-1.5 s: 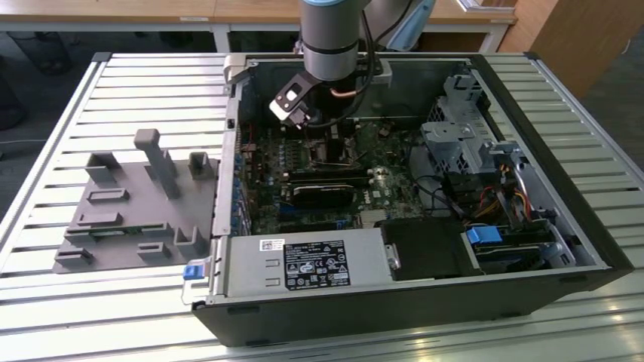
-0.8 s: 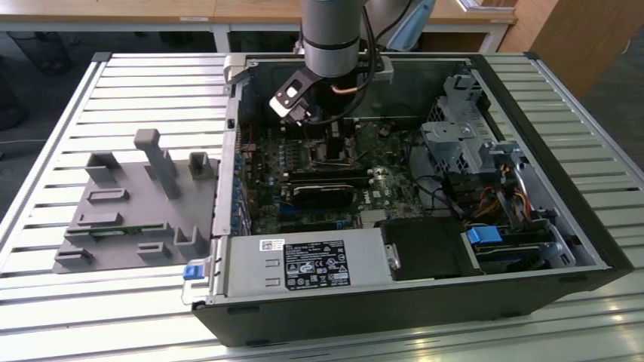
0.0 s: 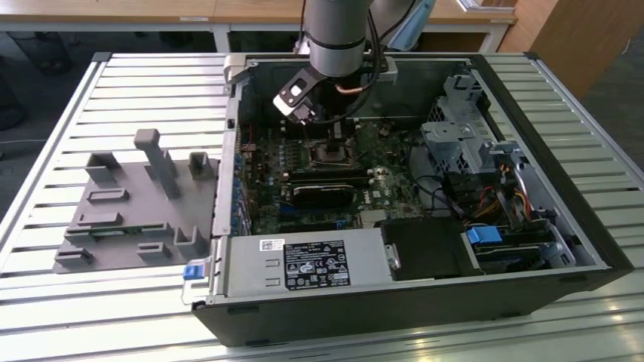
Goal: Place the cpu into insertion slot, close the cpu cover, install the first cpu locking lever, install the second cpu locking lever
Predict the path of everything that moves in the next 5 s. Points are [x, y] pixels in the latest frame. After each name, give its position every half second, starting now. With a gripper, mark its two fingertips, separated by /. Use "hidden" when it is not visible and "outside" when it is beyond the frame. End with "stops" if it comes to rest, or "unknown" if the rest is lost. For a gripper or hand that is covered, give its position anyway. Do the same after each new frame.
gripper: [333, 158]/[332, 151] [332, 154]/[332, 153] [332, 153]/[332, 153] [332, 153]/[332, 152] [332, 152]/[332, 152] [332, 151]/[332, 151] [333, 150]/[333, 150] [333, 147]/[333, 147] [333, 144]/[333, 144] [334, 138]/[334, 137] [334, 133]/[334, 133]

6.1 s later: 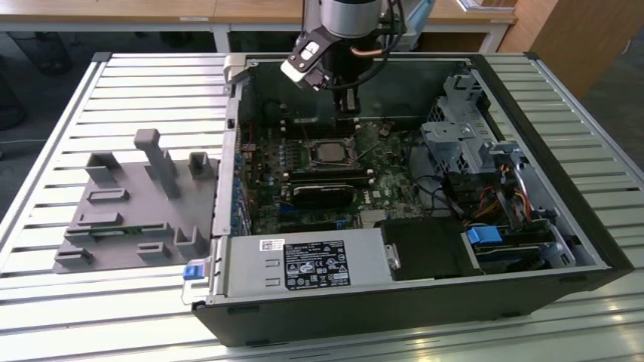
gripper: [340, 133]/[340, 133] [343, 132]/[343, 132] [343, 131]/[343, 130] [347, 130]/[346, 130] [354, 130]/[354, 130] [360, 130]/[359, 130] [363, 130]/[363, 130] [365, 130]/[365, 130] [367, 131]/[367, 131] [370, 132]/[370, 132] [373, 132]/[372, 132]

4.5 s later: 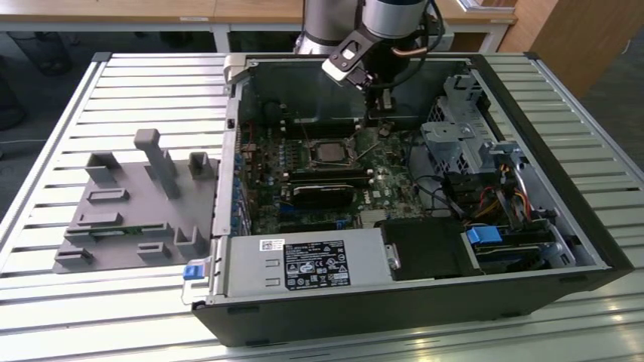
gripper: [370, 132]/[370, 132] [373, 132]/[372, 132] [375, 132]/[375, 131] [377, 132]/[377, 131] [378, 132]/[378, 132] [380, 132]/[380, 132] [382, 132]/[382, 132] [383, 134]/[383, 134] [383, 135]/[383, 135] stops

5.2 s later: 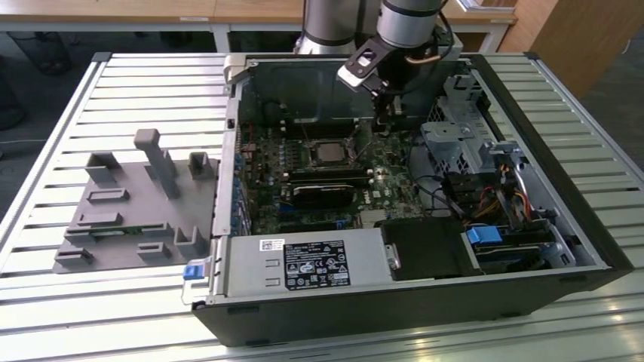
metal CPU socket cover: [363, 142] [360, 141] [356, 140] [352, 139] [348, 139] [343, 140] [339, 144] [335, 148] [331, 152] stops
gripper: [376, 136]/[376, 136] [371, 137]/[371, 136] [368, 138]/[368, 137] [364, 138]/[364, 138] [360, 139]/[360, 139] [357, 140]/[357, 139] [354, 141]/[354, 140] [351, 143]/[351, 142] [349, 145]/[349, 144] [343, 145]/[343, 145] [339, 145]/[339, 145]

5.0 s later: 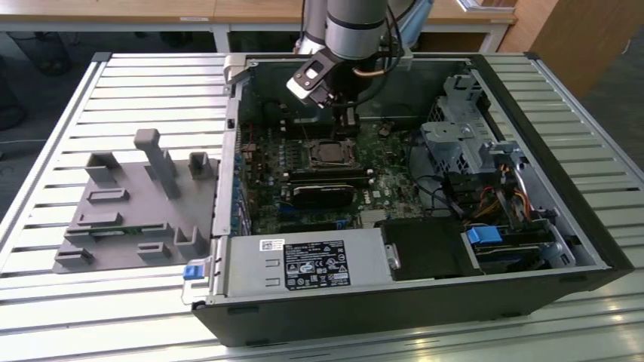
gripper: [339, 145]/[339, 145] [336, 146]/[336, 145] [335, 146]/[335, 145] [335, 146]/[335, 145] [335, 145]/[335, 145] [335, 142]/[335, 141] [336, 137]/[336, 137] [336, 130]/[336, 130] stops

